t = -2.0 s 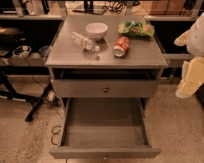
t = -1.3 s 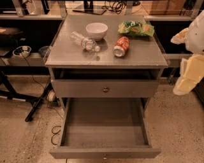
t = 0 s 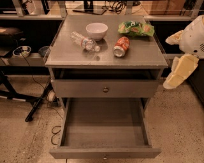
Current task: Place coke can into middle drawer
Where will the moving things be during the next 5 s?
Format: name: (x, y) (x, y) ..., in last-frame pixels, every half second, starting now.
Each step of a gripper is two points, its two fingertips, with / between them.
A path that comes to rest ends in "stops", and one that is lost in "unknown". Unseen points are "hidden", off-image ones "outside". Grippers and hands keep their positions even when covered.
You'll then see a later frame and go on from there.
robot gripper: (166, 86)/(167, 41) (163, 77)/(168, 35) (159, 64)/(170, 30) (154, 60)/(167, 31) (151, 59)/(166, 33) (141, 52)/(158, 29) (132, 45)/(150, 23) (131, 47)/(147, 25) (131, 48)/(146, 26) (130, 48)/(146, 28) (129, 49)/(144, 29)

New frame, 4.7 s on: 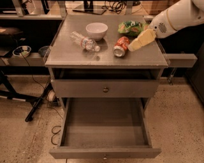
red coke can: (121, 46) (121, 46) (121, 46) (121, 46) (121, 47) (121, 47) (120, 48) (118, 48) (117, 47) (115, 47) (111, 44)
robot gripper: (130, 49)/(146, 28) (128, 49)/(144, 29) (126, 50)/(142, 30) (122, 51)/(137, 33) (117, 53)/(130, 36) (113, 54)/(124, 39) (113, 54)/(122, 42) (113, 53)/(119, 45) (113, 53)/(118, 46) (113, 53)/(118, 47) (114, 51)/(118, 45)

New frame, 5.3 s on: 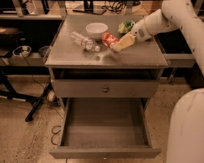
red coke can: (111, 43) (113, 42) (119, 42) (124, 41) (127, 38) (131, 38) (138, 46) (137, 66) (137, 72) (138, 78) (140, 83)
robot gripper: (115, 49)/(119, 43) (120, 49)/(122, 40) (129, 49)/(128, 39) (136, 49)/(133, 38) (137, 47)/(137, 35) (140, 48)/(142, 35) (143, 57)/(148, 44) (139, 76)/(146, 65) (139, 81)/(145, 70) (139, 87)/(146, 76) (140, 93)/(148, 82)

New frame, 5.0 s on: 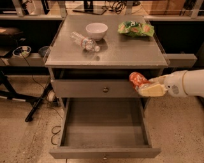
red coke can: (140, 83) (139, 91) (137, 96) (135, 99) (132, 102) (133, 105) (133, 111) (130, 113) (126, 116) stops
robot gripper: (140, 93)/(148, 82) (140, 101)/(147, 90) (139, 105)/(146, 94) (137, 108)/(143, 97) (136, 111)/(141, 100) (134, 115)/(141, 105) (134, 120)/(141, 111) (130, 121)/(137, 113) (127, 122)/(133, 115) (126, 123)/(132, 116) (125, 124)/(132, 117)

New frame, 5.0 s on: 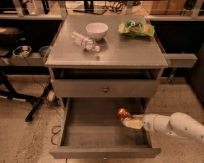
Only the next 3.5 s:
red coke can: (125, 117) (123, 117) (122, 117) (120, 119) (120, 122) (121, 122) (121, 121) (123, 120)
robot gripper: (125, 124)/(132, 117) (122, 124)/(130, 117) (120, 124)/(128, 118) (119, 124)/(126, 119) (118, 127)/(126, 122) (118, 127)/(126, 122) (119, 127)/(127, 122) (120, 127)/(129, 121)

